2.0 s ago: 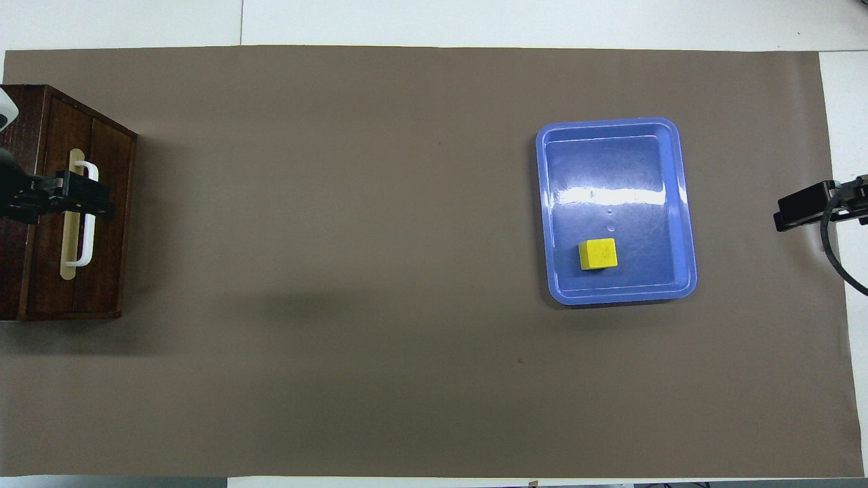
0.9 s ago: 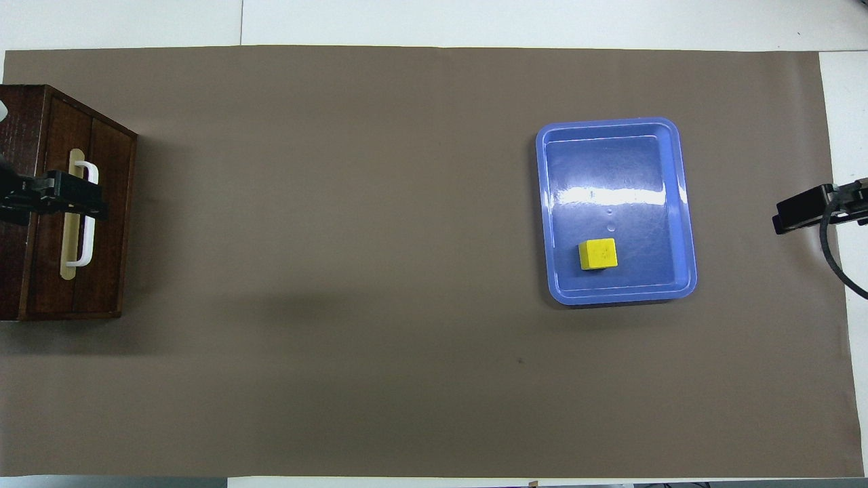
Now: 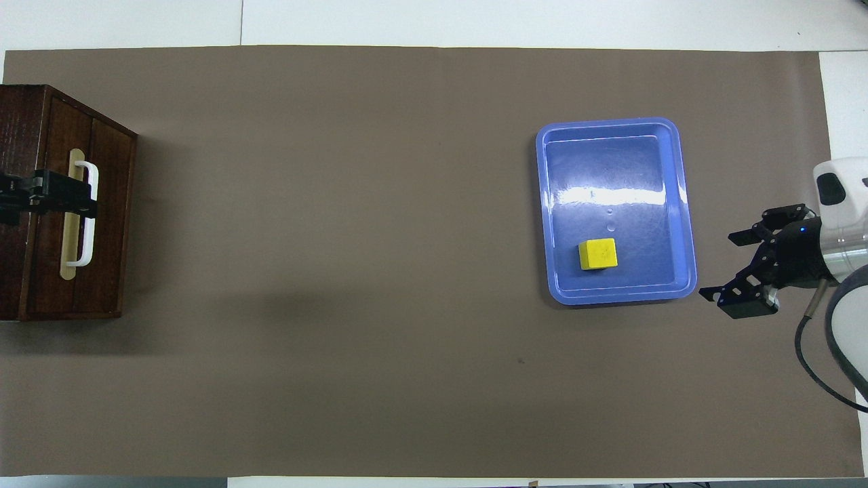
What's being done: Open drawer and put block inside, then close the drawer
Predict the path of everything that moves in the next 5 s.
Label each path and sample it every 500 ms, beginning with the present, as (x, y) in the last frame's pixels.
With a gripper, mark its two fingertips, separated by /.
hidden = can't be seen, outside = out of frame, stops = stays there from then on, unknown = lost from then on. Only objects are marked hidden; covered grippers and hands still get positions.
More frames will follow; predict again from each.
yellow block: (598, 253) (598, 253) (598, 253) (598, 253) (598, 253) (598, 253) (597, 252) (594, 246) (591, 241) (587, 236) (559, 236)
wooden drawer with white handle: (24, 209) (24, 209) (24, 209) (24, 209) (24, 209) (24, 209) (24, 209) (24, 209) (24, 209) (24, 209) (48, 208)
robot's left gripper: (89, 209)/(16, 216) (107, 203)/(37, 205) (129, 213)/(62, 208) (137, 217)/(74, 208) (147, 213)/(86, 203) (193, 206)/(134, 201) (218, 207)/(160, 205) (132, 191)/(67, 180) (128, 192)/(64, 179) (154, 199)/(94, 191) (165, 199)/(107, 191)
robot's right gripper: (732, 241)/(705, 292) (669, 232)/(670, 285) (632, 229)/(638, 279) (615, 223)/(622, 270) (608, 218)/(616, 266) (600, 219)/(610, 267) (599, 219)/(610, 267) (596, 226)/(603, 259) (592, 228)/(598, 256) (586, 217)/(592, 246) (543, 218)/(550, 252)

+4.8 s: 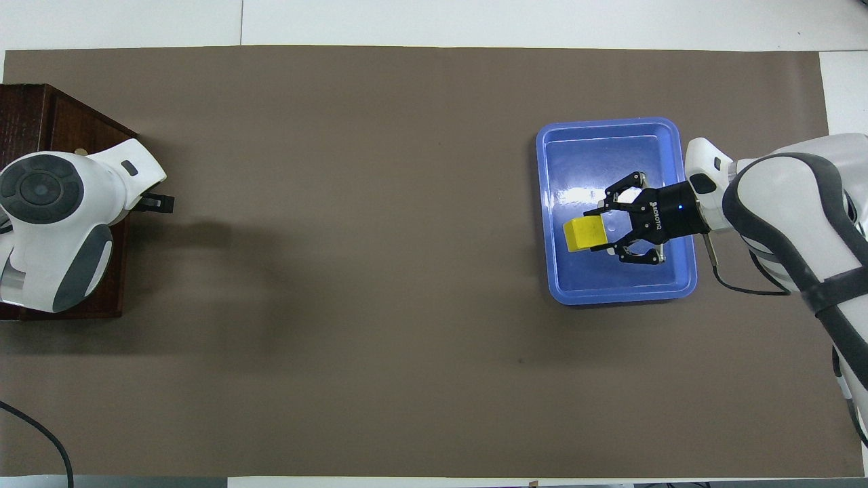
yellow block: (585, 233) (518, 239) (503, 239) (502, 235) (490, 226) (478, 225) (457, 228) (450, 227) stops
wooden drawer with white handle: (24, 209) (87, 208) (112, 207) stops
robot's left gripper: (156, 201)/(97, 193) (230, 195)/(174, 191) (264, 196)/(209, 194) (253, 190)/(195, 191) (261, 155)/(205, 180) (303, 153)/(280, 212) (374, 188)/(378, 251) (430, 205)/(442, 266) (434, 212)/(443, 250) stops
robot's right gripper: (565, 218)/(572, 250) (516, 220)/(522, 255) (503, 220)/(508, 255) (500, 220)/(504, 255) (490, 205)/(495, 241) (483, 204)/(489, 239) (455, 209)/(461, 244) (448, 209)/(454, 245) (449, 211)/(456, 246) (449, 211)/(455, 247) (452, 192)/(459, 254)

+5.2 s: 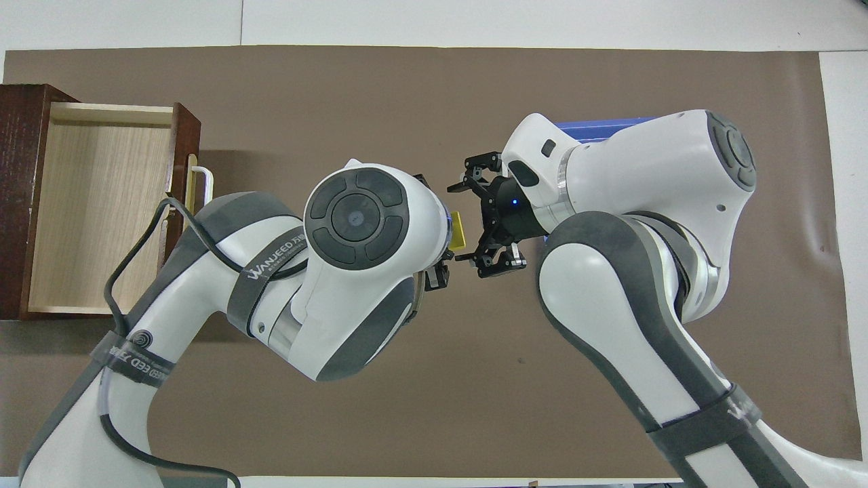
yellow block: (445, 228) (224, 200) (114, 213) (122, 237) (129, 243) (130, 244) (114, 241) hidden hidden hidden hidden
wooden drawer with white handle: (114, 210) (114, 210) (114, 210) (114, 210) (114, 210) (114, 210) (99, 208) (38, 209) (24, 209) stops
robot's left gripper: (413, 208)/(421, 244) (208, 178)/(211, 219) (81, 186)/(80, 223) (118, 224)/(115, 257) (89, 177)/(86, 239) (205, 182)/(199, 238) (173, 180)/(169, 235) (75, 181)/(73, 236) (61, 171)/(53, 229) (73, 217)/(10, 262) (95, 228)/(22, 248)
robot's right gripper: (453, 191)/(460, 254) (485, 185)/(491, 246) (576, 160)/(574, 220) (671, 148)/(655, 210) (728, 161)/(700, 218) (799, 194)/(745, 231) (840, 228)/(768, 233) (843, 227)/(769, 228) stops

